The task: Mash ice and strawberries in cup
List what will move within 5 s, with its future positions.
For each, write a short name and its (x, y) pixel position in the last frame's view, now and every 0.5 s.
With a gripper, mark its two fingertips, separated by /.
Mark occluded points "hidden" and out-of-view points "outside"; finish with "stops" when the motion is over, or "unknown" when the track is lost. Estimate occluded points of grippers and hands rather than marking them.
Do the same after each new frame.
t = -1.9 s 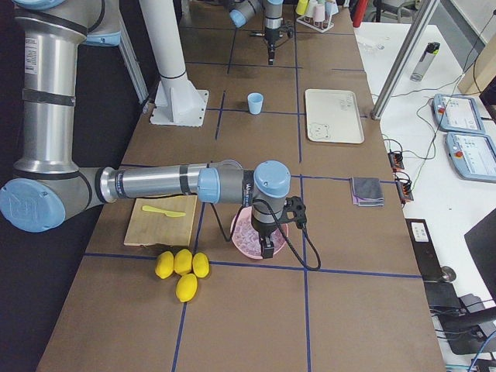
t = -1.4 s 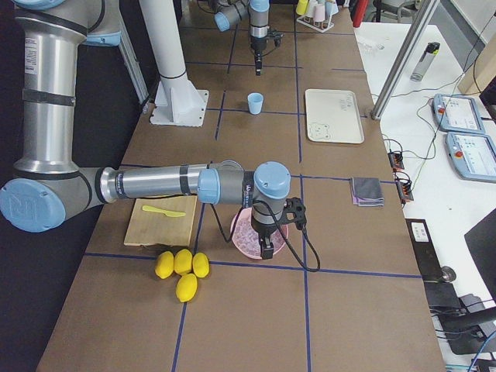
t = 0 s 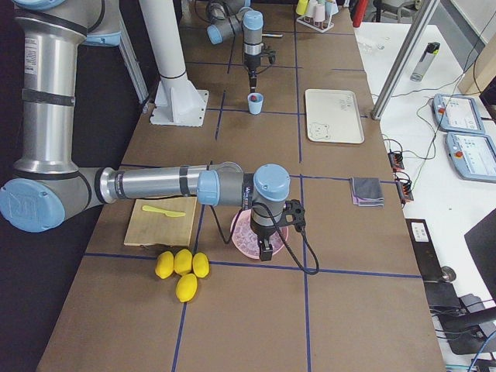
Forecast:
robot's left gripper: (253, 88)/(253, 92) (253, 83)/(254, 92) (259, 64)/(259, 73) (277, 31)/(273, 39) (280, 10)/(275, 17) (276, 11)/(272, 17) (275, 20)/(274, 26) (272, 32)/(271, 38) (272, 34)/(271, 41) (271, 37)/(271, 41) (273, 38)/(273, 40)

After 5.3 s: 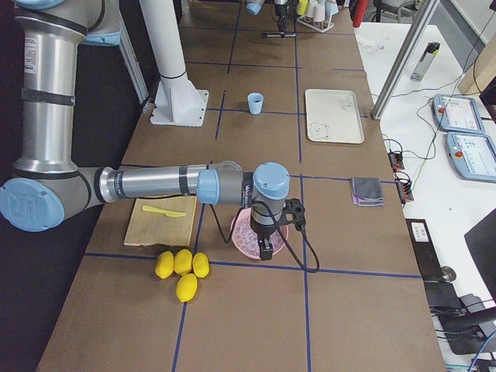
metal muddler with black tip: (279, 35) (290, 40) (294, 46) (283, 58) (272, 69) (267, 75) (262, 79) (259, 84) (258, 86) (259, 77) (264, 67)
robot's left gripper: (280, 38)/(279, 39) (299, 38)/(297, 40) (305, 46)/(302, 47) (285, 66)/(280, 68) (277, 69)/(272, 70) (269, 74)/(264, 75) (266, 74)/(260, 74) (264, 82)/(259, 82) (263, 84)/(258, 84) (264, 75)/(259, 76) (271, 64)/(265, 65)

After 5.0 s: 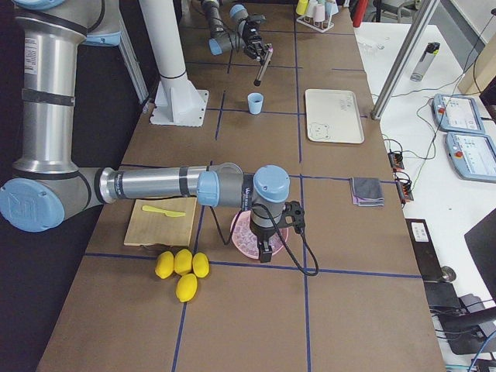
metal muddler with black tip: (263, 67) (272, 59) (280, 52) (278, 40) (275, 29) (272, 21) (271, 25) (270, 28) (269, 32) stops
robot's left gripper: (270, 64)/(265, 65) (277, 59)/(272, 61) (290, 51)/(286, 53) (290, 32)/(288, 34) (284, 24)/(283, 26) (278, 24)/(277, 27) (276, 28)/(275, 31) (274, 31)/(274, 34) (274, 33)/(274, 36) (273, 36)/(272, 38) (274, 32)/(272, 39)

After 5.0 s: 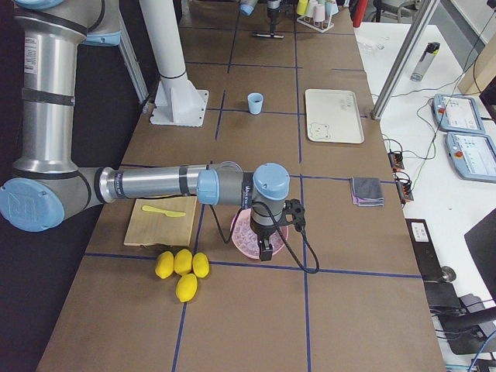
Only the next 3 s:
robot's left gripper: (274, 32)/(272, 39) (275, 23)/(273, 30) outside/(279, 2) outside outside stops

